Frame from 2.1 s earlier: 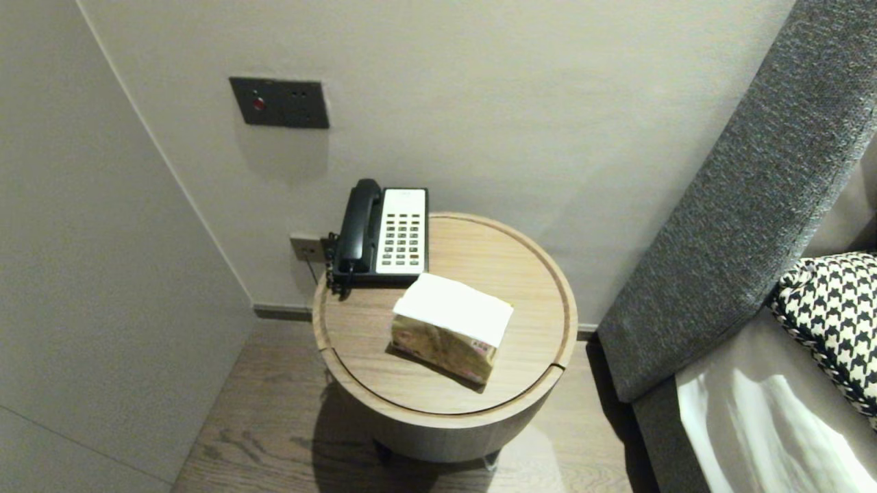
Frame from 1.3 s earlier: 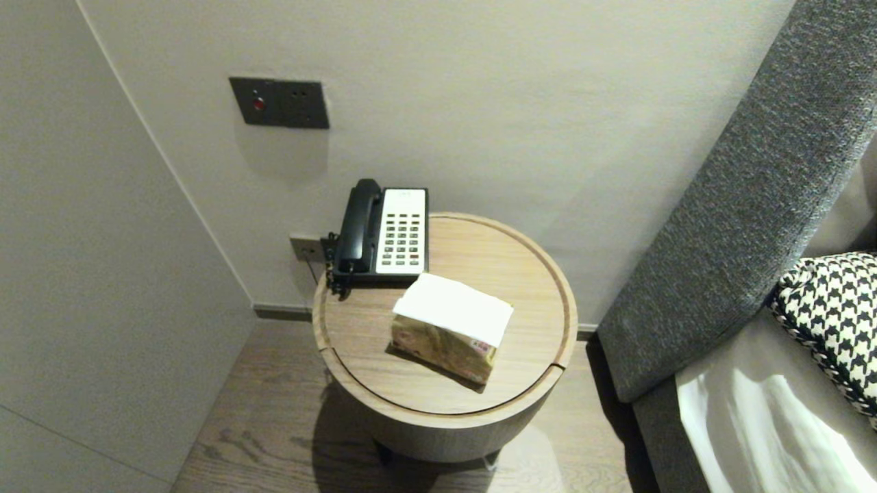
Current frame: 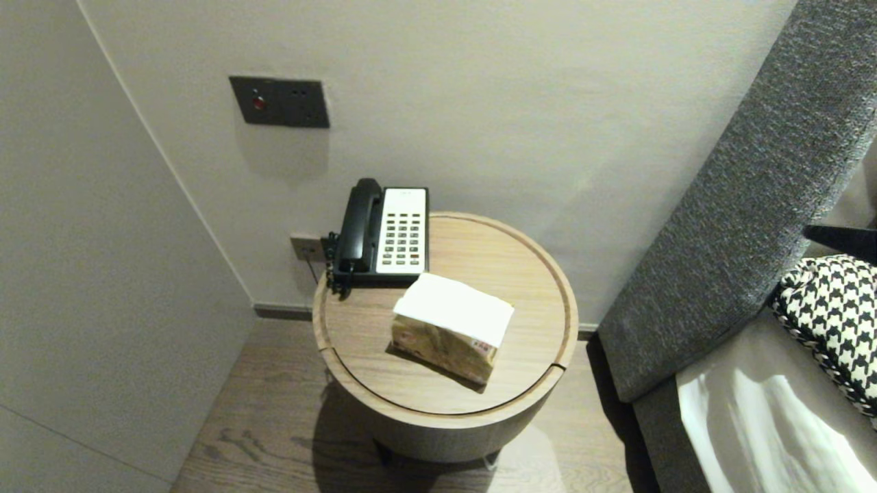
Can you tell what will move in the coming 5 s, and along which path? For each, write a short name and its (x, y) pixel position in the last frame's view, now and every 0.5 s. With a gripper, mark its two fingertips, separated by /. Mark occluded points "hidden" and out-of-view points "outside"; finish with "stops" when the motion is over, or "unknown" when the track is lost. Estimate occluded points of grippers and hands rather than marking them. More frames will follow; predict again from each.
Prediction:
curved wooden drawer: (441, 392) (441, 392) (441, 392) (441, 392) (441, 392) (441, 392) (441, 392) (441, 395) (441, 408) (439, 428) (438, 448)
robot's right gripper: (812, 225)/(815, 225) (684, 313)/(687, 314) (605, 328)/(607, 329) (571, 343)/(573, 344) (548, 346)/(550, 346) (542, 364)/(544, 364) (541, 373)/(543, 373) (540, 381)/(542, 381) (543, 397)/(545, 397) (547, 428)/(549, 427) (552, 476)/(554, 475)

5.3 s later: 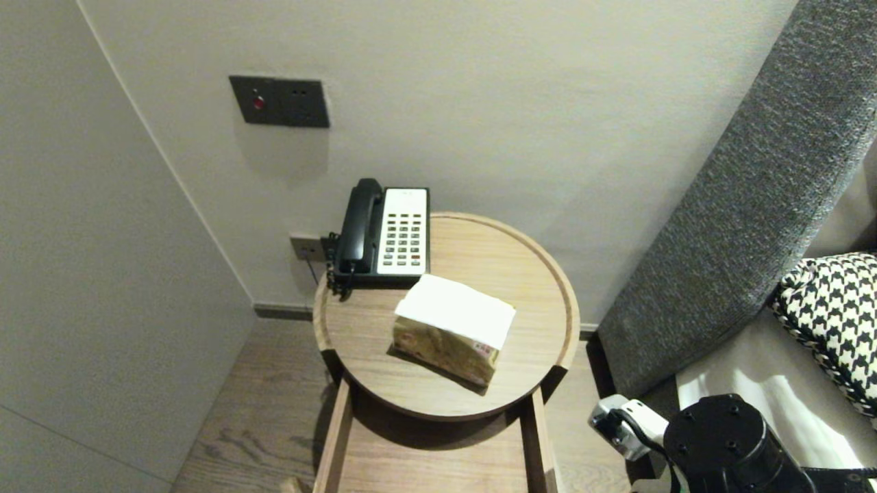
robot's right gripper: outside outside outside (556, 300)/(558, 301) (539, 277)/(541, 277) (517, 310)/(522, 305) (499, 300)/(521, 271) (489, 329)/(516, 286) (480, 354)/(507, 303) stops

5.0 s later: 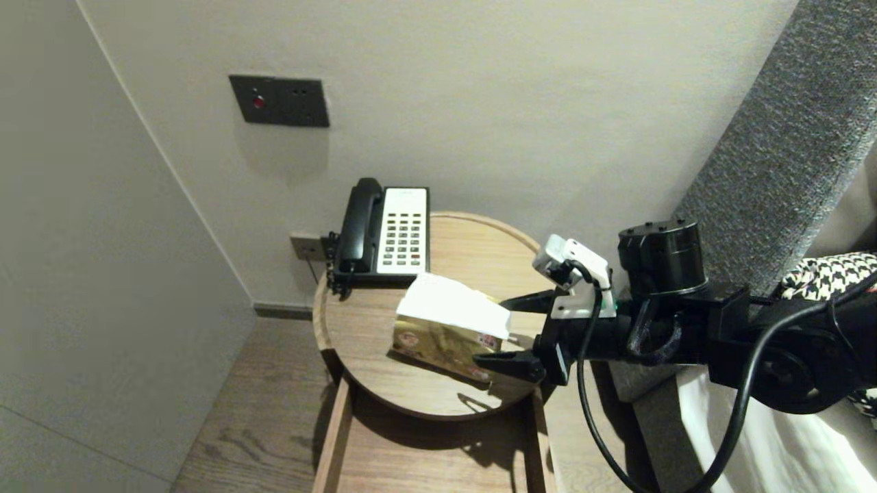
robot's right gripper: (474, 358)/(502, 306) (475, 348)/(504, 297) (473, 342)/(502, 292) (476, 339)/(505, 288) (496, 331)/(518, 278) (509, 319)/(521, 266) (506, 339)/(515, 284) (501, 346)/(510, 290) (493, 356)/(500, 298) (485, 353)/(494, 297) (490, 344)/(499, 290)

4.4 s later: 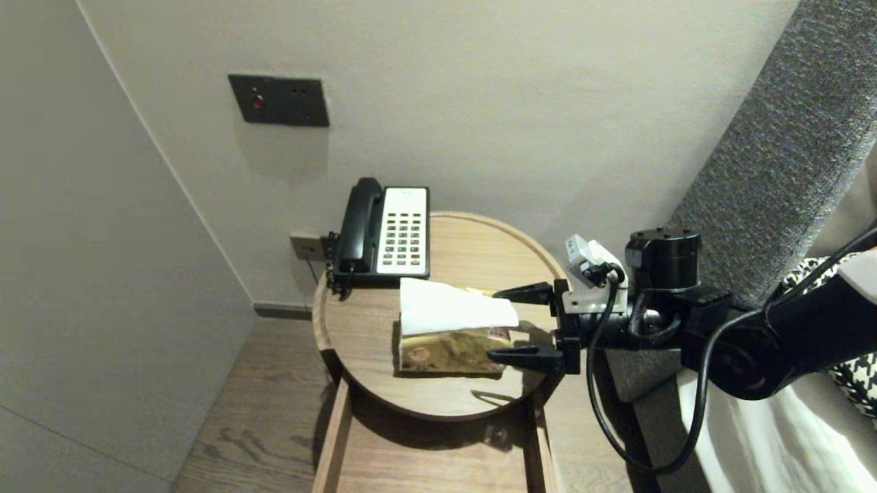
robot's right gripper: (486, 353)/(494, 297) (489, 346)/(498, 291) (494, 333)/(505, 279) (492, 327)/(502, 276) (494, 337)/(501, 285) (494, 343)/(500, 290) (496, 347)/(501, 293) (503, 367)/(505, 306) (501, 357)/(505, 296) (495, 343)/(501, 287) (486, 346)/(493, 293)

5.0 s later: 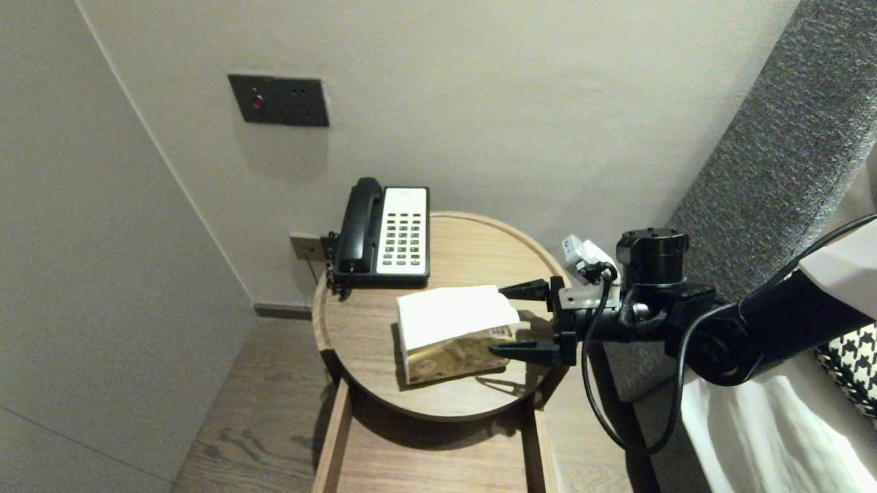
yellow tissue pack: (455, 333) (454, 333) (454, 334) (451, 335) (445, 336) (440, 337) stops
robot's right gripper: (486, 346)/(493, 293) (485, 349)/(492, 296) (482, 351)/(490, 298) (480, 350)/(491, 298) (481, 344)/(491, 298) (486, 320)/(487, 318) (495, 315)/(496, 313) (529, 315)/(530, 313) (563, 276)/(565, 275) (529, 229)/(531, 229) (443, 257)/(445, 257)

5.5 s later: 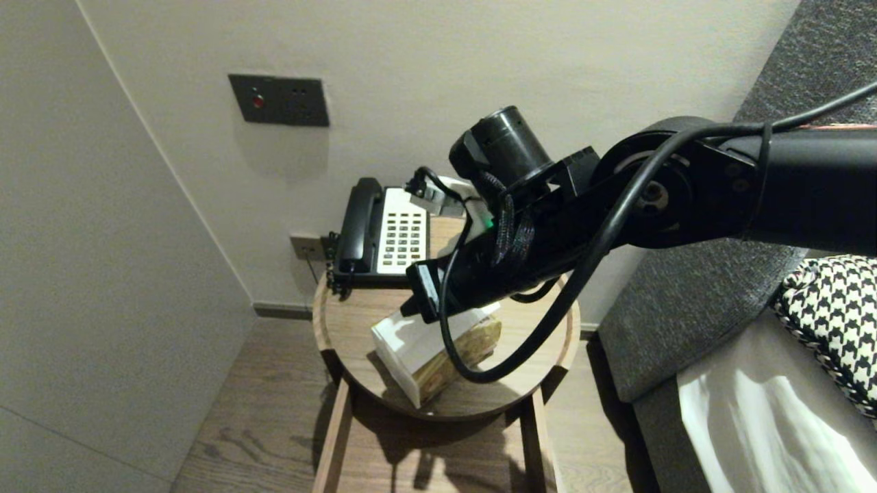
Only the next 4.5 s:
yellow tissue pack: (436, 341) (437, 342) (438, 342) (444, 342) (460, 342) (474, 344) (482, 351) stops
robot's right gripper: (403, 309)/(405, 308) (375, 354)/(377, 353) (368, 362)/(370, 360) (374, 339)/(376, 337) (395, 321)/(397, 320) (420, 304)/(422, 303) (431, 304)/(433, 303) (442, 294)/(444, 293) (483, 270)/(485, 269) (514, 266)/(516, 265)

